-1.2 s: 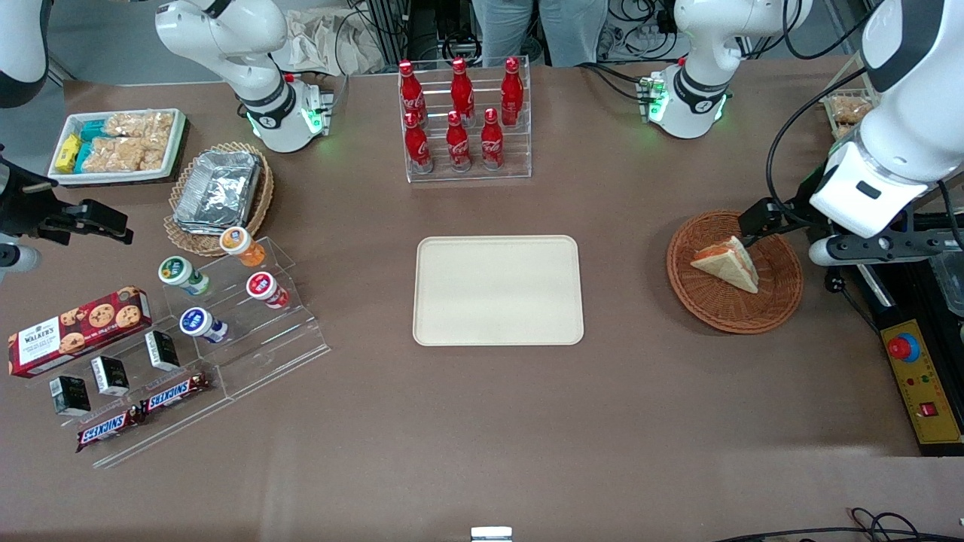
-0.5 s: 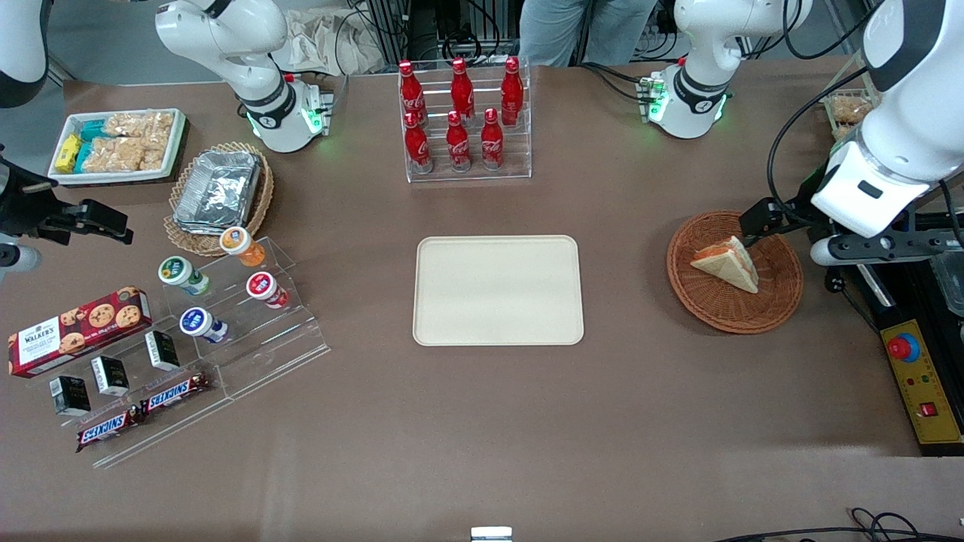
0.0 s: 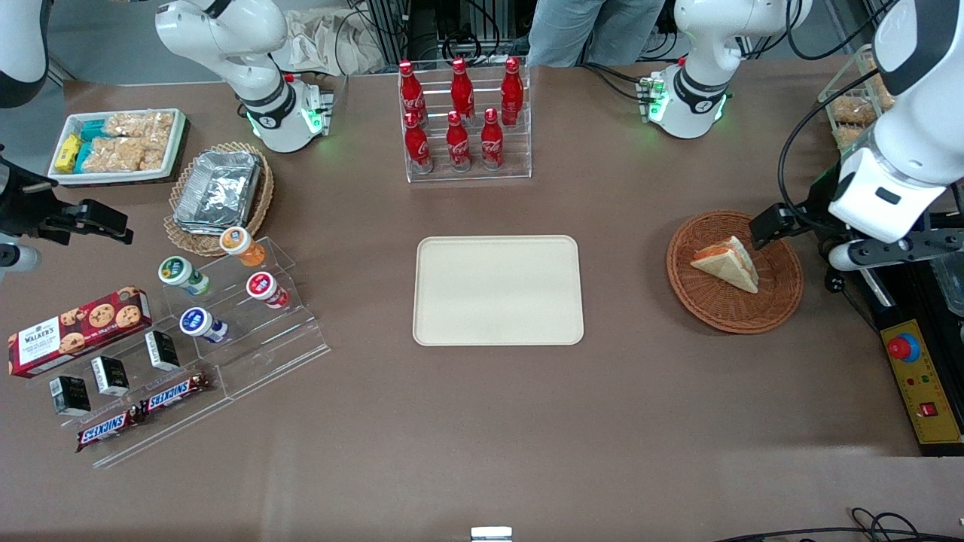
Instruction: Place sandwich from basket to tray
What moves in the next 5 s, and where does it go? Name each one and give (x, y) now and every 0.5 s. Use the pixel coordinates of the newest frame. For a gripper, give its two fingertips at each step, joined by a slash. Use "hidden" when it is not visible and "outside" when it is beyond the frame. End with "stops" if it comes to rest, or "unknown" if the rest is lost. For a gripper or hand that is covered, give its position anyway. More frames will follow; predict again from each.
triangular sandwich: (728, 265) (728, 265) (728, 265) (728, 265) (728, 265) (728, 265) (728, 265) (728, 265) (740, 271) (763, 254) (748, 250)
gripper: (755, 245)/(812, 236) (777, 237)/(830, 219) (787, 214)/(831, 191) (770, 224)/(802, 194) (755, 243)/(777, 208) (735, 253)/(753, 220) (724, 266)/(740, 234) (719, 265)/(732, 241) (729, 266)/(735, 254) (755, 243)/(764, 236) (744, 230)/(757, 227)

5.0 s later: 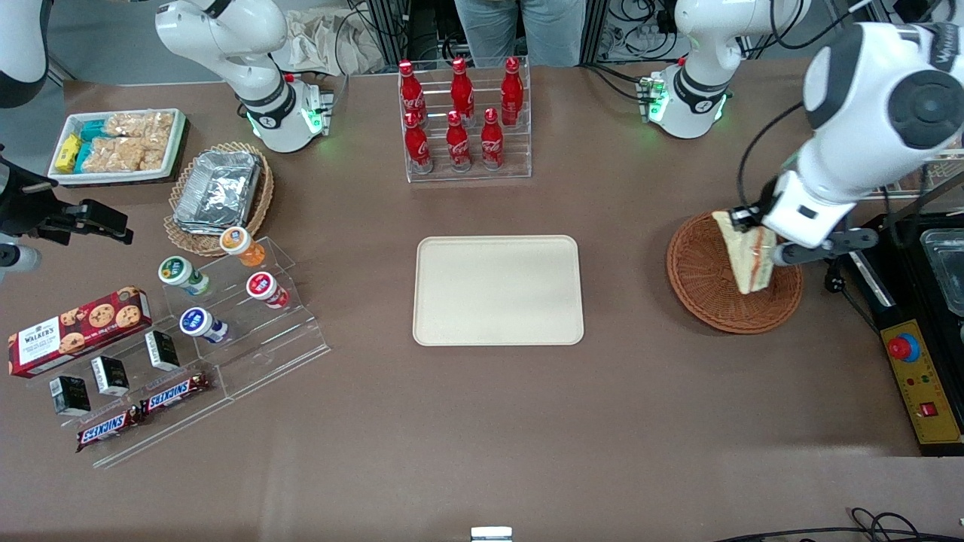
triangular sandwich: (747, 250) (649, 235) (596, 257) (573, 277) (567, 282) stops
gripper: (738, 228)/(751, 225) (641, 207)/(655, 207) (590, 232)/(603, 232) (566, 254)/(577, 254) (561, 264)/(571, 264) (559, 264)/(572, 264) (547, 263)/(586, 263) (556, 273)/(598, 268) (572, 276)/(620, 268) (600, 274)/(651, 266) (672, 264)/(728, 259)

